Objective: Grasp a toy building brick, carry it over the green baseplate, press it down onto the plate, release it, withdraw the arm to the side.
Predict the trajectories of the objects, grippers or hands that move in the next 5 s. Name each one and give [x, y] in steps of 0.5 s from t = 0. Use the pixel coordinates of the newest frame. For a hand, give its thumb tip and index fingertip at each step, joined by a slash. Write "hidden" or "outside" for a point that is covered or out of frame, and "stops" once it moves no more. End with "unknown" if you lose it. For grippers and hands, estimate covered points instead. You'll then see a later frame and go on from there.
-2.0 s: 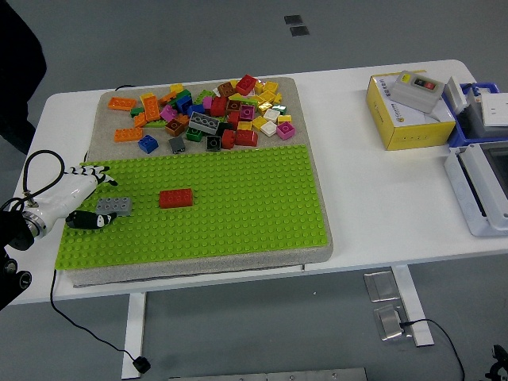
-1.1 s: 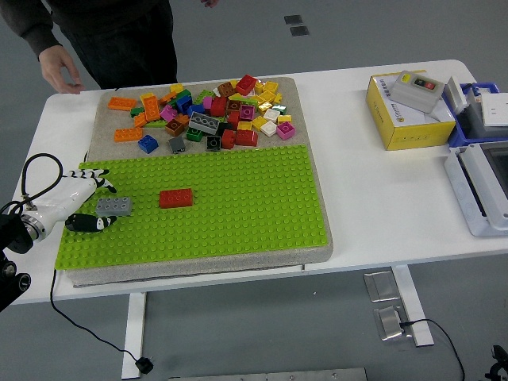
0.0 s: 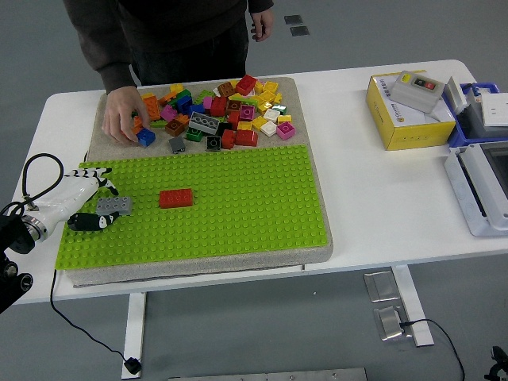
grey toy brick: [113, 206] [113, 206] [113, 206] [113, 199] [131, 199] [141, 198] [142, 198] [142, 199] [143, 200] [147, 200] [150, 198]
small blue toy brick: [145, 137] [113, 107] [121, 111] [121, 113] [119, 113] [121, 114] [106, 121] [102, 160] [101, 172] [100, 179] hidden
left robot hand: [118, 214]/[118, 194] [117, 213]/[118, 195] [117, 213]/[118, 195] [115, 207]/[117, 189] [133, 206]/[134, 189] [143, 205]/[145, 188] [144, 206]/[146, 189] [144, 207]/[146, 190] [146, 209]/[146, 191] [150, 209]/[151, 190] [153, 207]/[153, 189]
human hand on the left: [148, 127]/[137, 141] [119, 100]/[106, 108] [127, 104]/[111, 113] [127, 106]/[111, 114] [127, 109]/[110, 114] [129, 110]/[112, 116] [111, 115]/[96, 124] [100, 153]/[88, 164] [98, 164]/[87, 176] [96, 170]/[87, 183] [99, 174]/[87, 187]
human hand on the right: [259, 36]/[259, 41] [255, 43]/[256, 48] [258, 48]/[260, 52] [258, 48]/[260, 52] [259, 46]/[260, 50] [257, 45]/[259, 49] [257, 44]/[259, 48] [254, 40]/[256, 44] [251, 38]/[252, 42] stops

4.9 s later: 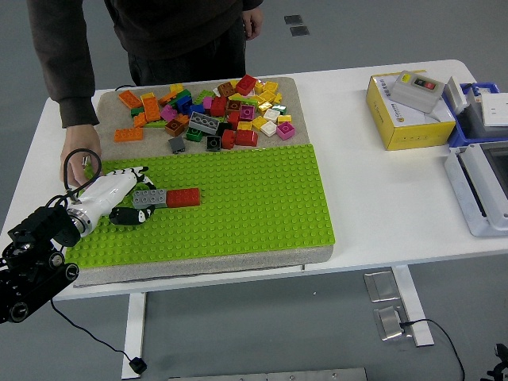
left robot hand: [153, 207]/[154, 189] [151, 206]/[152, 187] [153, 209]/[153, 190] [156, 209]/[156, 190] [157, 207]/[158, 189] [158, 206]/[159, 187] [158, 206]/[161, 185] [150, 212]/[154, 190] [153, 207]/[157, 182] [147, 211]/[151, 187] [144, 217]/[147, 193]

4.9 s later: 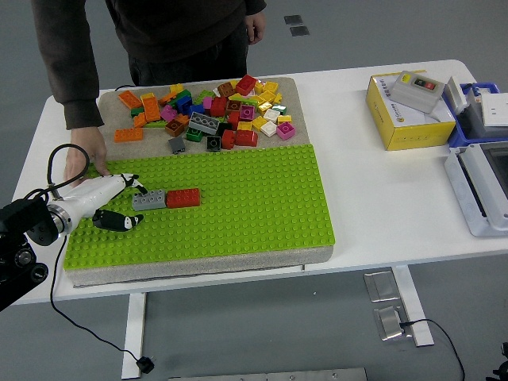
left robot hand: [142, 217]/[146, 193] [149, 217]/[152, 193] [159, 220]/[162, 197] [166, 218]/[166, 198] [171, 216]/[171, 196] [164, 210]/[164, 192] [151, 212]/[151, 194] stops
human hand on the left: [107, 175]/[81, 189] [107, 175]/[83, 190] [107, 175]/[88, 190] [107, 175]/[89, 190] [107, 175]/[90, 190] [106, 174]/[87, 190] [106, 174]/[85, 190] [106, 174]/[85, 190] [107, 173]/[86, 190] [86, 123]/[66, 134] [70, 50]/[56, 55]
human hand on the right: [252, 40]/[253, 44] [252, 40]/[253, 44] [252, 40]/[253, 44] [251, 40]/[253, 44] [250, 40]/[252, 44] [250, 40]/[252, 44] [250, 40]/[252, 44] [251, 40]/[252, 44] [251, 39]/[252, 43] [252, 44]/[255, 50] [253, 54]/[259, 60]

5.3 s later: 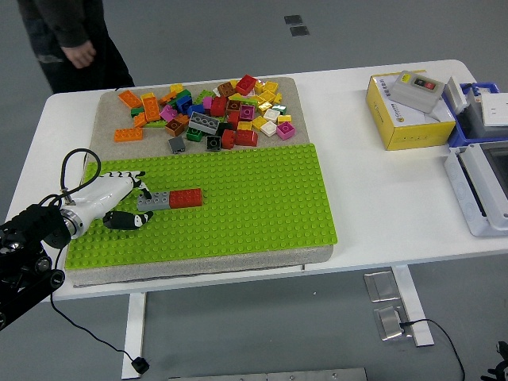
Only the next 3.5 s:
left robot hand: [152, 214]/[150, 198] [150, 210]/[148, 196] [136, 206]/[133, 191] [122, 182]/[117, 159] [50, 114]/[49, 105] [19, 95]/[22, 87] [30, 104]/[23, 83] [44, 111]/[30, 85]
right robot hand: [489, 371]/[501, 343] [491, 373]/[502, 345] [492, 379]/[502, 351] [494, 379]/[504, 352] [493, 379]/[502, 354] [492, 379]/[500, 356] stops

